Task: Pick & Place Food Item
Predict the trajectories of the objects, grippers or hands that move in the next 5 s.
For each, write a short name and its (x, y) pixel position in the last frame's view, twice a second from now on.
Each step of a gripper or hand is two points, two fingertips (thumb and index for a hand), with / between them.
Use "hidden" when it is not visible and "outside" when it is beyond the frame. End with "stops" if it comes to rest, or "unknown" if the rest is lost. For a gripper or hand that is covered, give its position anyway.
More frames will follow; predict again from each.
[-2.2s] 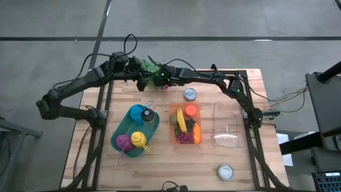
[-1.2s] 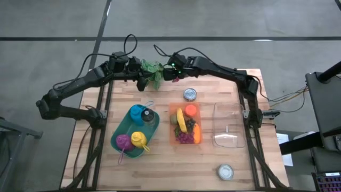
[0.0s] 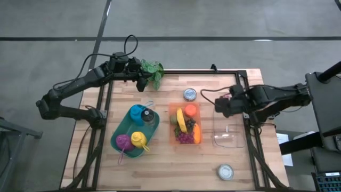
pink-labelled tin can: (227, 99) hidden hidden hidden hidden (222, 122) stops
robot's right gripper: (223, 103)/(228, 103) (225, 115)/(230, 114) (223, 121)/(228, 121) (221, 122)/(226, 123) (221, 122)/(227, 123) (219, 122)/(228, 122) (217, 118)/(227, 119) (215, 105)/(223, 104) (210, 92)/(219, 89) (197, 90)/(206, 86) (192, 93)/(201, 89)

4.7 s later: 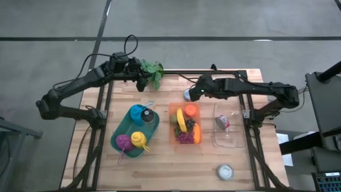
robot's left gripper: (152, 74)/(152, 75) (152, 74)/(152, 75) (152, 73)/(152, 74) (159, 83)/(160, 83) (167, 84)/(168, 84) (176, 85)/(177, 85) (181, 81)/(182, 81) (181, 81)/(181, 82) (180, 81)/(181, 81) (180, 84)/(180, 84) (181, 85)/(181, 85)
robot's right gripper: (194, 90)/(203, 86) (192, 91)/(201, 88) (192, 89)/(202, 87) (188, 89)/(197, 87) (190, 87)/(197, 85) (193, 85)/(196, 84) (196, 83)/(198, 82) (201, 82)/(202, 82) (197, 83)/(200, 81) (194, 85)/(199, 80) (193, 87)/(195, 80)

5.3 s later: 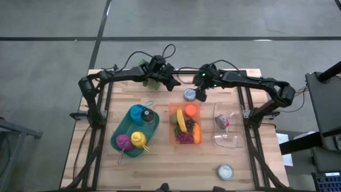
robot's left gripper: (180, 84)/(181, 84) (181, 82)/(181, 83) (183, 85)/(183, 85) (185, 91)/(185, 91) (186, 90)/(186, 90) (186, 86)/(186, 86) (188, 91)/(188, 91) (187, 93)/(187, 93) (186, 93)/(186, 93) stops
robot's right gripper: (193, 90)/(194, 83) (199, 89)/(201, 82) (199, 92)/(200, 86) (198, 92)/(200, 86) (198, 92)/(200, 86) (198, 92)/(200, 86) (197, 92)/(199, 86) (197, 93)/(199, 87) stops

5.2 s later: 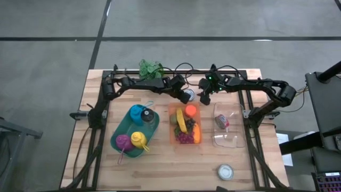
small silver tin can: (188, 95) (187, 95) (187, 95) (185, 94) (184, 94) (182, 93) (182, 93) (182, 92) stops
robot's left gripper: (183, 96)/(183, 96) (182, 96)/(182, 96) (182, 96)/(182, 96) (182, 95)/(182, 95) (182, 94)/(182, 94) (175, 91)/(175, 91) (173, 94)/(173, 94) (176, 92)/(176, 92) (176, 92)/(176, 92) (175, 95)/(175, 95) (177, 95)/(177, 95)
robot's right gripper: (197, 95)/(198, 89) (195, 99)/(197, 93) (192, 98)/(193, 92) (191, 97)/(191, 91) (189, 96)/(189, 90) (189, 97)/(189, 91) (188, 96)/(189, 90) (188, 96)/(188, 90) (186, 95)/(186, 89) (184, 95)/(184, 88) (180, 92)/(180, 86)

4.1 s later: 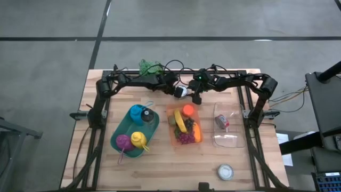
small silver tin can: (181, 92) (182, 91) (182, 90) (182, 89) (182, 88) (183, 86) stops
robot's left gripper: (175, 93)/(175, 93) (175, 96)/(175, 96) (177, 95)/(177, 95) (177, 95)/(177, 95) (176, 95)/(176, 95) (174, 93)/(174, 93) (172, 80)/(172, 80) (156, 60)/(156, 60) (144, 64)/(144, 64) (142, 68)/(142, 68) (142, 74)/(142, 74)
robot's right gripper: (186, 95)/(186, 89) (183, 94)/(183, 88) (179, 93)/(179, 86) (179, 93)/(179, 87) (179, 92)/(179, 86) (179, 90)/(179, 83) (185, 83)/(186, 76) (190, 83)/(191, 76) (193, 83)/(191, 76) (189, 81)/(185, 74) (188, 80)/(184, 74)

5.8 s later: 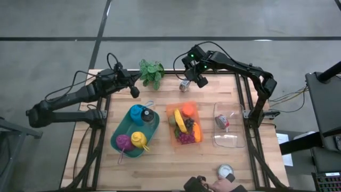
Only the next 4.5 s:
human hand: (207, 188)/(202, 182) (206, 188)/(201, 182) (205, 190)/(206, 185) (204, 189)/(205, 184) (203, 188)/(205, 184) (203, 186)/(204, 181) (204, 185)/(206, 179) (205, 184)/(207, 178) stops
robot's right gripper: (188, 80)/(184, 74) (188, 80)/(184, 74) (186, 85)/(181, 79) (186, 86)/(181, 81) (185, 85)/(180, 80) (187, 86)/(179, 79) (187, 88)/(180, 79) (187, 88)/(180, 79) (187, 91)/(181, 82) (188, 90)/(182, 83)

